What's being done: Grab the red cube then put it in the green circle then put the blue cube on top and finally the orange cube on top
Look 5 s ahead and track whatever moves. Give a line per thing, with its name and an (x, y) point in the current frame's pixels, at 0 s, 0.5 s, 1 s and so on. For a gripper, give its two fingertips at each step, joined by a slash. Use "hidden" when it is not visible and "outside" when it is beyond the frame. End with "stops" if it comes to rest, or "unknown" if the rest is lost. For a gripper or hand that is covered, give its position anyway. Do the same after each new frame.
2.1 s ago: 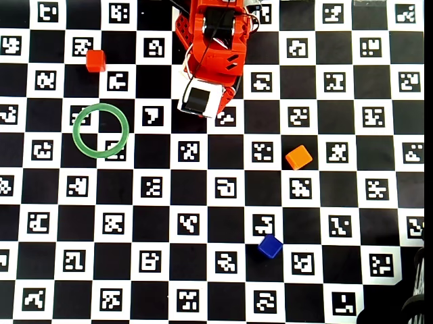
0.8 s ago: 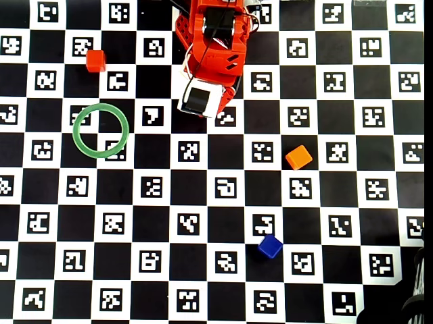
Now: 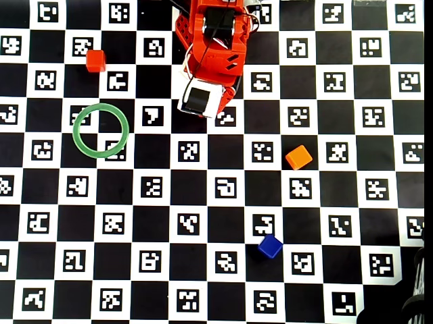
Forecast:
red robot gripper: (218, 112)/(214, 108) (218, 112)/(214, 108) (218, 112)/(214, 108) (220, 110)/(215, 107) (217, 113)/(214, 109) (186, 112)/(184, 107) (149, 109)/(147, 104) (103, 83)/(102, 75) (81, 74)/(78, 53) (82, 79)/(78, 49) (77, 90)/(76, 54)

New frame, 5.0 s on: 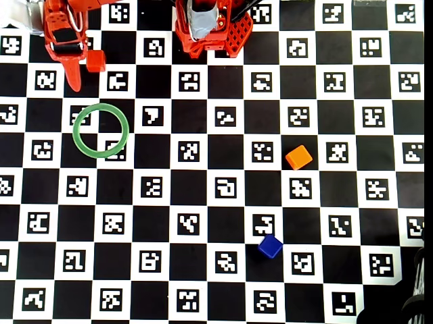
red cube: (96, 61) (96, 61) (96, 61) (96, 61) (96, 61) (96, 61) (96, 61) (96, 61) (96, 61) (85, 52) (77, 67)
red robot gripper: (77, 90)/(76, 54) (86, 83)/(83, 47) (95, 83)/(91, 47) (95, 86)/(93, 49) (94, 87)/(93, 50) (94, 89)/(93, 53) (96, 85)/(94, 53) (96, 78)/(94, 53) (96, 71)/(94, 53) (85, 63)/(83, 43) (76, 80)/(76, 58)

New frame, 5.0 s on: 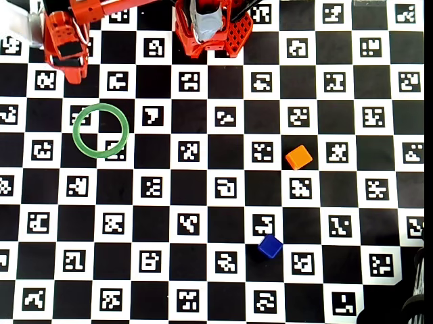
red cube: (77, 67) hidden hidden hidden (97, 128) stops
red robot gripper: (76, 80)/(76, 58) (85, 110)/(86, 89) (96, 135)/(97, 113) (96, 142)/(99, 121) (96, 140)/(98, 119) (96, 140)/(98, 119) (96, 144)/(98, 120) (95, 154)/(98, 120) (95, 163)/(98, 120) (93, 160)/(95, 118) (97, 163)/(98, 120)

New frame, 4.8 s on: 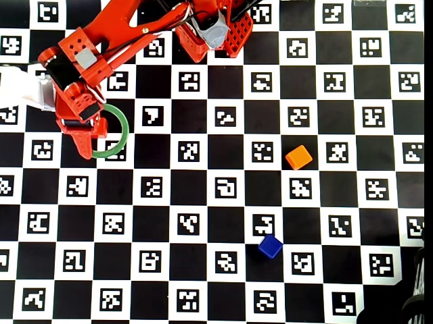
red robot gripper: (88, 159)/(89, 116) (111, 169)/(110, 126) (173, 198)/(171, 155) (234, 226)/(232, 184) (296, 254)/(292, 213) (283, 267)/(283, 226) (275, 277)/(277, 236) (271, 279)/(275, 238) (265, 280)/(273, 239) (257, 279)/(274, 239) (254, 278)/(275, 238)

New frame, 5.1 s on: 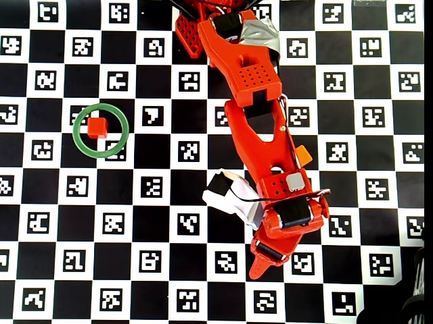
red robot gripper: (253, 278)/(275, 238) (250, 276)/(276, 238) (255, 270)/(276, 238) (260, 263)/(276, 238) (265, 257)/(276, 238) (228, 227)/(237, 207) (191, 196)/(198, 175) (154, 165)/(159, 144) (114, 134)/(116, 113) (92, 117)/(92, 95) (96, 121)/(96, 99)

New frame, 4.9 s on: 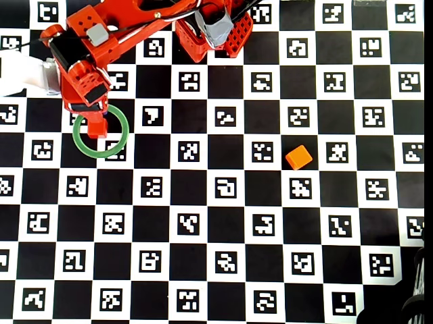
blue cube: (96, 107) (97, 117) hidden hidden hidden hidden hidden hidden hidden hidden hidden
red robot gripper: (95, 119)/(95, 97) (96, 129)/(97, 107) (92, 134)/(94, 112) (92, 134)/(95, 113) (92, 136)/(96, 115) (93, 138)/(97, 117) (95, 137)/(98, 116) (95, 137)/(98, 116) (95, 151)/(98, 117) (96, 159)/(99, 117) (97, 159)/(99, 117)

